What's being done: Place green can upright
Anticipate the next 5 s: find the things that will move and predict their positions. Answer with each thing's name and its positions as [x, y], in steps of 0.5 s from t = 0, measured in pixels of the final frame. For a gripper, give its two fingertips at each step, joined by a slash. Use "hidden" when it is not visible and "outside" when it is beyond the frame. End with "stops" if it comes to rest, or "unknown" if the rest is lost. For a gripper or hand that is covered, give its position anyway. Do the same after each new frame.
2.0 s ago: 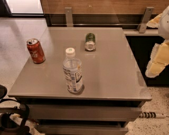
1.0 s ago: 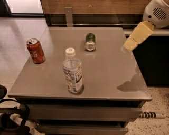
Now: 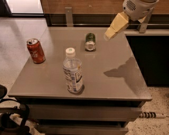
robot gripper: [106, 39]/[141, 22] [97, 35]/[131, 18] [88, 31]/[121, 14] [86, 32]/[119, 19] [84, 33]/[116, 23] [81, 33]/[113, 26] [80, 34]/[112, 27] [82, 35]/[113, 28] [81, 37]/[112, 30] [79, 37]/[110, 31] [78, 39]/[109, 35]

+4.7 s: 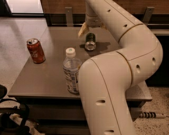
green can: [90, 42] [90, 42] [90, 42] [92, 41] [94, 41] [92, 41] [91, 40] [92, 39] [94, 37] [97, 38] [99, 36]
robot gripper: [79, 37]/[109, 32] [77, 40]/[108, 36] [77, 42]/[108, 40] [82, 44]/[104, 43] [87, 45]/[101, 44] [85, 45]/[98, 43] [85, 44]/[98, 42] [85, 43]/[98, 42] [87, 40]/[100, 39] [90, 41]/[104, 40] [92, 39]/[105, 38]

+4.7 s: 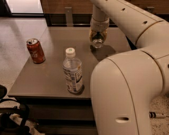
green can: [98, 39] [100, 35] [103, 32] [103, 28] [100, 22] [98, 18] [100, 18] [102, 19] [102, 19] [103, 20] [102, 21]
robot gripper: [91, 41]/[105, 41] [93, 38]/[106, 36] [94, 35]/[107, 31] [95, 31]/[106, 26] [91, 25]/[102, 20] [90, 21]/[99, 16] [92, 21]/[99, 15] [94, 21]/[99, 15] [95, 23]/[99, 15] [96, 24]/[99, 15] [95, 26]/[98, 16]

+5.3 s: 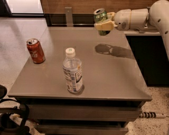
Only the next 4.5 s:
green can: [102, 22] [98, 27] [90, 32] [90, 33] [91, 35] [92, 37] stops
robot gripper: [95, 26]/[98, 17] [91, 30]/[94, 22] [83, 35]/[87, 27] [83, 36]/[87, 28] [85, 38]/[88, 31] [86, 39]/[89, 32] [86, 40]/[90, 33] stops

